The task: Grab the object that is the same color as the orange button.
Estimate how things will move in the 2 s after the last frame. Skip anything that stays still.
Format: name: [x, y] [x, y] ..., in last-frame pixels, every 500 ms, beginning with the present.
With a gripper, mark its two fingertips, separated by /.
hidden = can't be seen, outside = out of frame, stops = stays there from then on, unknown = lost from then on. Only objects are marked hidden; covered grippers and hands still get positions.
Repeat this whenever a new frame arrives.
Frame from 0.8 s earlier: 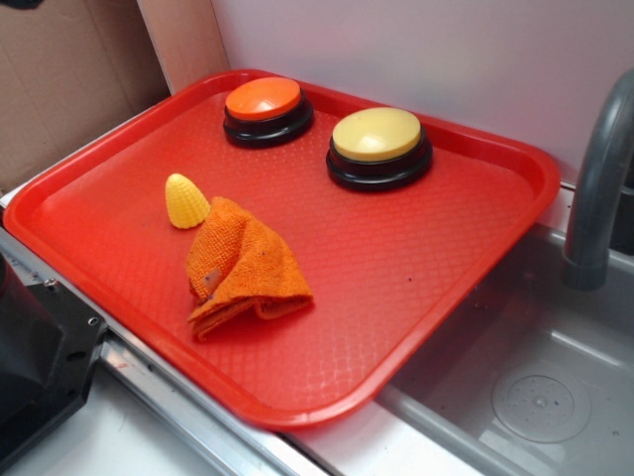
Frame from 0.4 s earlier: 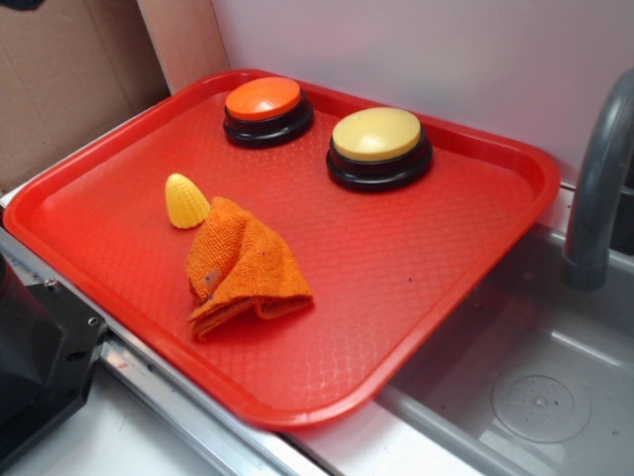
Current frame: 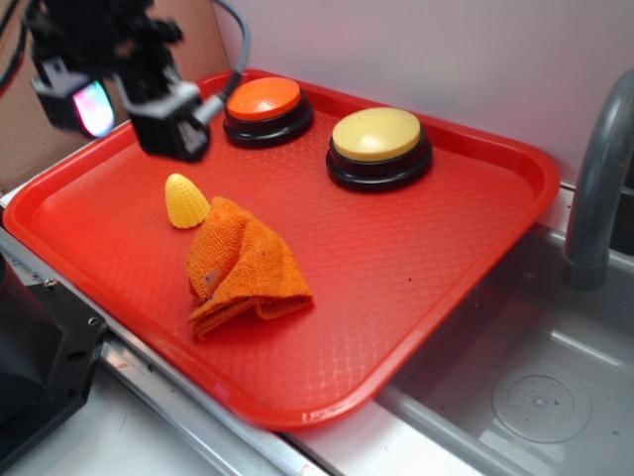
robot's right gripper: [102, 133]/[174, 151] [220, 235]/[296, 244] [232, 261]/[294, 278] [240, 262]/[274, 275] [252, 252]/[271, 262]

